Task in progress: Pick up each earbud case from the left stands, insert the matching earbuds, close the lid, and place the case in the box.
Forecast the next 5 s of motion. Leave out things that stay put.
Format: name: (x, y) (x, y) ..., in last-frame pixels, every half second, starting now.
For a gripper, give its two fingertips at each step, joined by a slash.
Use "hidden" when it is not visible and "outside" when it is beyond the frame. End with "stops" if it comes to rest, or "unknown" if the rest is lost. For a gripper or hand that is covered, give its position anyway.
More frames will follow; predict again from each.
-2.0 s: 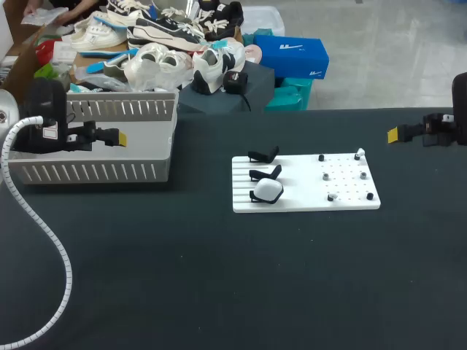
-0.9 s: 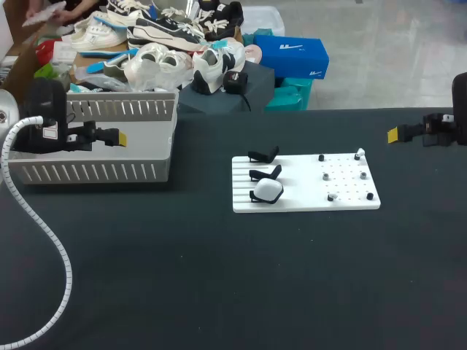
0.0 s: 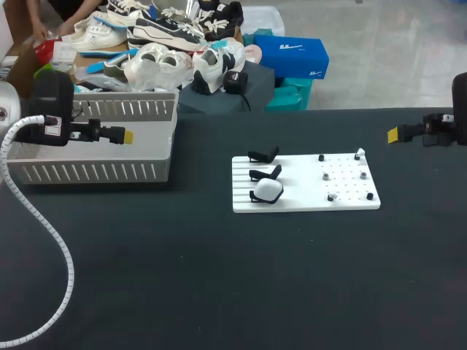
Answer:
robot's left gripper: (100, 137)/(132, 139) (125, 124)/(146, 143) (172, 138)/(173, 171) (203, 158)/(200, 191) (227, 173)/(229, 206) (242, 174)/(247, 199) (248, 179)/(252, 198) (254, 181)/(256, 199) (259, 185)/(260, 198) (262, 185)/(264, 197) (264, 187)/(265, 196)

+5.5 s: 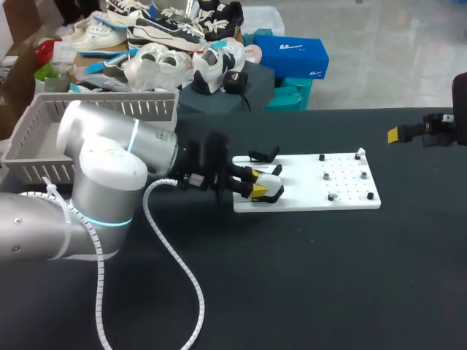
white earbud case: (268, 185) (263, 181) (258, 177) (257, 175) (258, 176) (270, 180) (283, 180) (288, 181) stops
robot's left gripper: (264, 184)/(265, 192) (255, 163)/(255, 171) (256, 171)/(255, 181) (255, 173)/(255, 183) (255, 173)/(255, 183) (270, 177)/(269, 189) (283, 175)/(282, 186) (287, 178)/(287, 188) stops
robot's right gripper: (392, 139)/(423, 142) (392, 139)/(423, 142) (392, 139)/(423, 142) (392, 139)/(423, 142) (392, 139)/(423, 142) (392, 139)/(423, 142) (392, 139)/(423, 142) (369, 142)/(399, 137) (341, 165)/(370, 154) (320, 184)/(349, 170) (300, 192)/(329, 179)

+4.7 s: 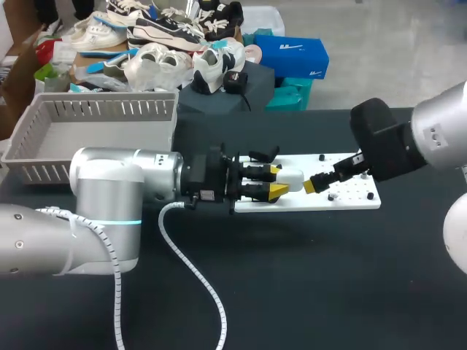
robot's right gripper: (309, 188)/(339, 174) (296, 194)/(326, 181) (296, 192)/(326, 181) (295, 190)/(324, 179) (295, 189)/(324, 179) (295, 188)/(325, 179) (296, 187)/(326, 178) (296, 186)/(326, 177) (296, 185)/(326, 175) (296, 174)/(326, 163) (325, 154)/(358, 140)

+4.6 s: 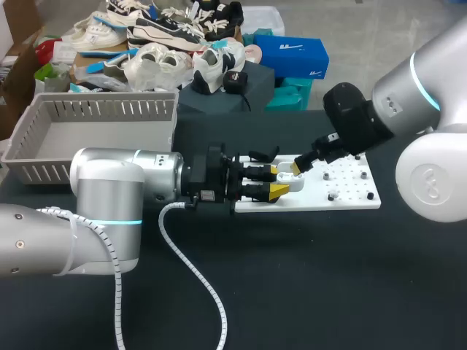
robot's right gripper: (296, 171)/(326, 159) (338, 154)/(373, 139) (360, 157)/(398, 135) (360, 151)/(382, 139) (351, 157)/(375, 144) (356, 158)/(372, 149) (357, 157)/(371, 150) (358, 157)/(368, 152) (360, 156)/(366, 153) (360, 139)/(365, 136) (341, 135)/(347, 131)

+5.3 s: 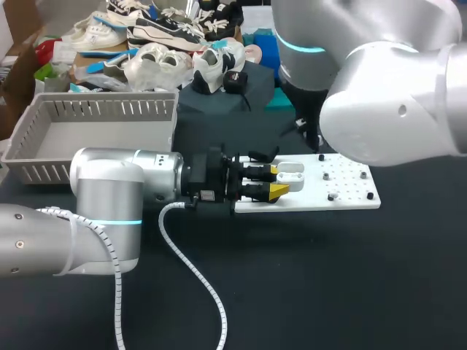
white earbud: (320, 141) hidden hidden (315, 172) (310, 171) (304, 172) (299, 174) (294, 169) (293, 168) (293, 170) (295, 172)
robot's right gripper: (320, 146)/(326, 142) (299, 167)/(306, 163) (292, 168)/(300, 165) (310, 170)/(318, 168) (308, 177)/(316, 176) (306, 175)/(314, 175) (299, 178)/(307, 179) (293, 174)/(301, 175) (292, 171)/(300, 171) (292, 173)/(300, 173) (294, 174)/(302, 175)

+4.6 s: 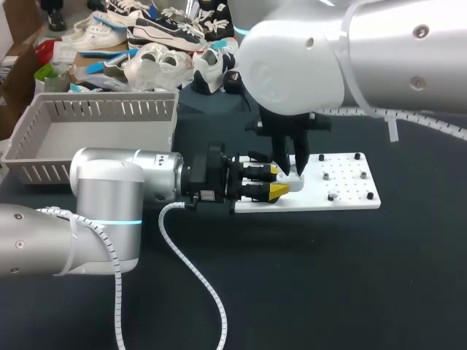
white earbud case: (290, 177) (290, 177) (290, 177) (290, 177) (290, 177) (290, 177) (290, 177) (288, 178) (284, 177) (279, 176) (279, 176)
robot's left gripper: (288, 178)/(288, 188) (288, 178)/(288, 188) (288, 178)/(288, 188) (288, 178)/(288, 188) (288, 178)/(288, 188) (288, 178)/(288, 188) (288, 178)/(288, 188) (288, 178)/(288, 188) (278, 177)/(278, 187) stops
robot's right gripper: (293, 173)/(300, 173) (295, 175)/(302, 175) (296, 177)/(303, 178) (290, 178)/(306, 178) (292, 171)/(309, 171) (317, 173)/(340, 176) (332, 178)/(357, 185) (331, 183)/(355, 193) (332, 189)/(352, 199) (324, 193)/(343, 203) (326, 195)/(341, 204)

